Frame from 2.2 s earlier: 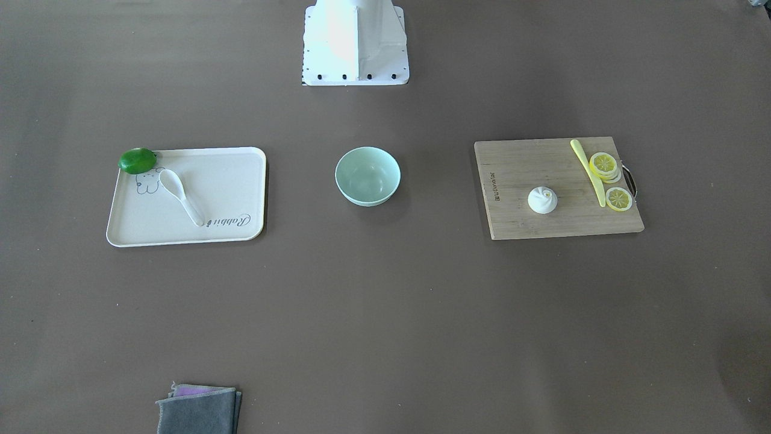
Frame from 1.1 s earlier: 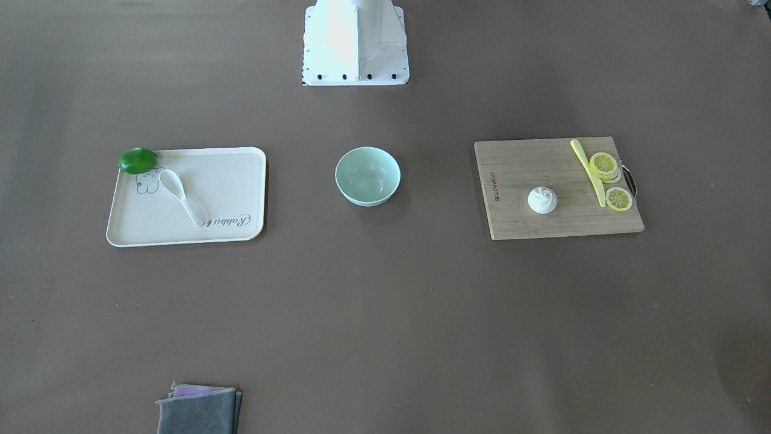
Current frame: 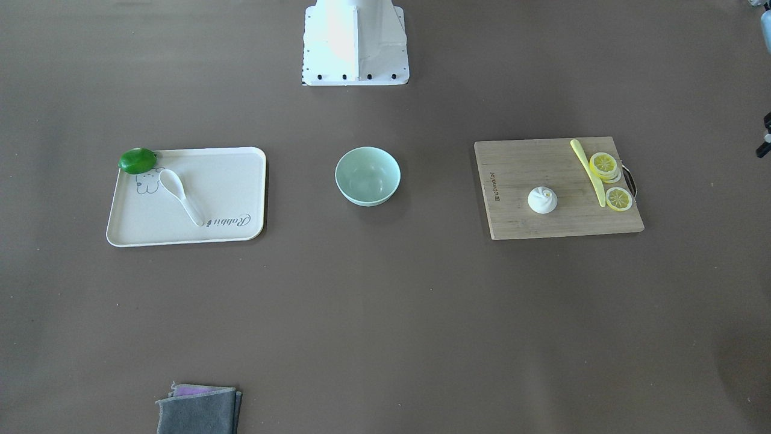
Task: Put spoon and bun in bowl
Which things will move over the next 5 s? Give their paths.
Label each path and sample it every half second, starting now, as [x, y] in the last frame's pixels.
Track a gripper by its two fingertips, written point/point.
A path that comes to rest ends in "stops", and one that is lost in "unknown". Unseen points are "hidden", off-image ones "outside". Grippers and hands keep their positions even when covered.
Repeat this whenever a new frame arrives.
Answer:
white steamed bun: [542, 200] [542, 200] [542, 200] [542, 200] [517, 196] [480, 190] [416, 172] [382, 179] [375, 183] stops
robot's left gripper: outside/[735, 159] [693, 191]/[649, 169] [616, 199]/[576, 179] [560, 204]/[525, 189] [544, 203]/[526, 195] [502, 194]/[495, 191] [406, 170]/[401, 167] [387, 165]/[369, 156] [424, 171]/[385, 152] [591, 202]/[548, 176] [653, 201]/[609, 173]
robot's right gripper: outside [92, 189]/[39, 201] [148, 191]/[98, 200] [155, 190]/[106, 199] [157, 190]/[108, 199] [157, 190]/[108, 199] [156, 190]/[107, 199] [156, 190]/[107, 200] [164, 193]/[115, 202] [190, 192]/[145, 205] [190, 198]/[152, 215]

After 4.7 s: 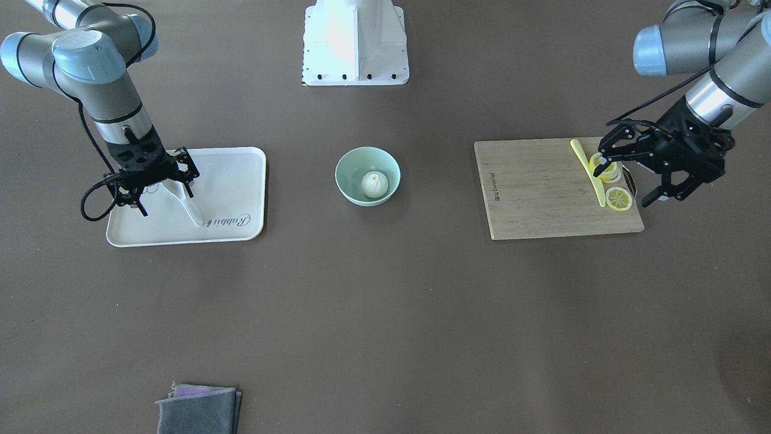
white soup spoon: [179, 194] [179, 194] [189, 195] [200, 196] [210, 196] [269, 178] [329, 160] [351, 167] [360, 172] [354, 176] [354, 176]
robot's left gripper: [639, 203]/[595, 175] [655, 201]/[611, 173] [655, 200]/[611, 173] [654, 200]/[609, 173] [652, 201]/[608, 173] [651, 201]/[608, 174] [651, 202]/[608, 175] [651, 204]/[608, 177] [651, 204]/[608, 177] [651, 204]/[608, 177] [672, 204]/[626, 179]
robot's right gripper: [189, 196]/[148, 212] [192, 198]/[157, 214] [192, 202]/[170, 212] [193, 205]/[182, 210] [216, 205]/[208, 207] [279, 187]/[272, 187] [324, 169]/[318, 166] [350, 179]/[344, 176] [355, 180]/[348, 176] [353, 181]/[328, 168] [289, 172]/[240, 161]

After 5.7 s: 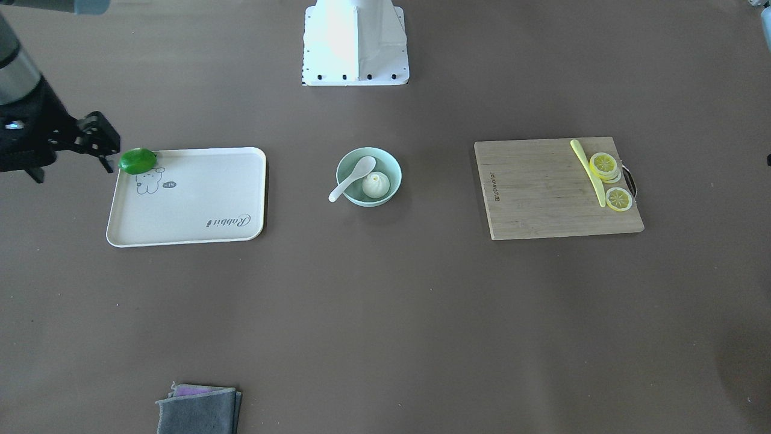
robot's right gripper: [80, 164]/[14, 175] outside outside outside outside stops

